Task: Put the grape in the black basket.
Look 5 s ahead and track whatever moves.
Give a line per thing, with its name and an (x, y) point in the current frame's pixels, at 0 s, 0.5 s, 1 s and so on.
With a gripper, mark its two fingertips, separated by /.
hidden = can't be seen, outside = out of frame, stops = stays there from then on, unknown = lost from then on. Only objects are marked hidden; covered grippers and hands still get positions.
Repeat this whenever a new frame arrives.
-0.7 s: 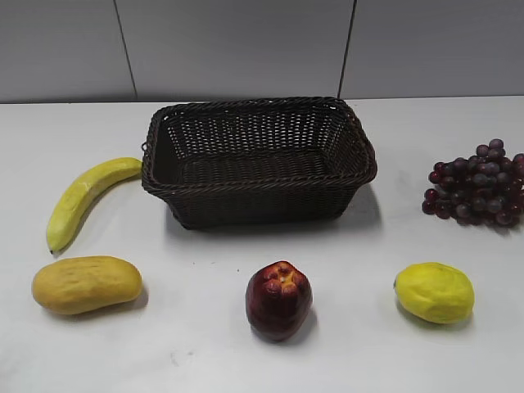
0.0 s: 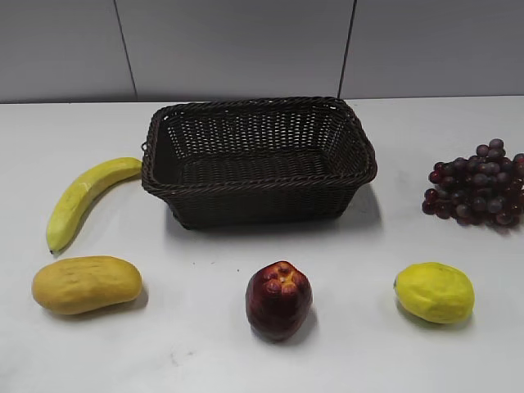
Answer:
bunch of dark purple grapes: (477, 185) (477, 185) (477, 185) (477, 185) (475, 185) (474, 185) (487, 148) (451, 68) (347, 47) (285, 95) (255, 150)
robot's right gripper: outside outside (517, 153)/outside (457, 150)/(508, 174) (455, 174)/(496, 198) (469, 183)/(472, 185) (511, 101)/(512, 102) outside outside (242, 65)/(243, 65) (238, 155)/(261, 149)

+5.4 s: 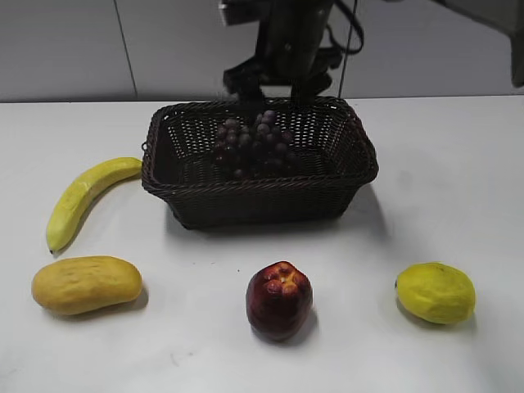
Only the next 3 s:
robot's right gripper: (255, 113)/(297, 103) (387, 36)/(428, 37) (435, 23)/(480, 26) outside outside outside outside

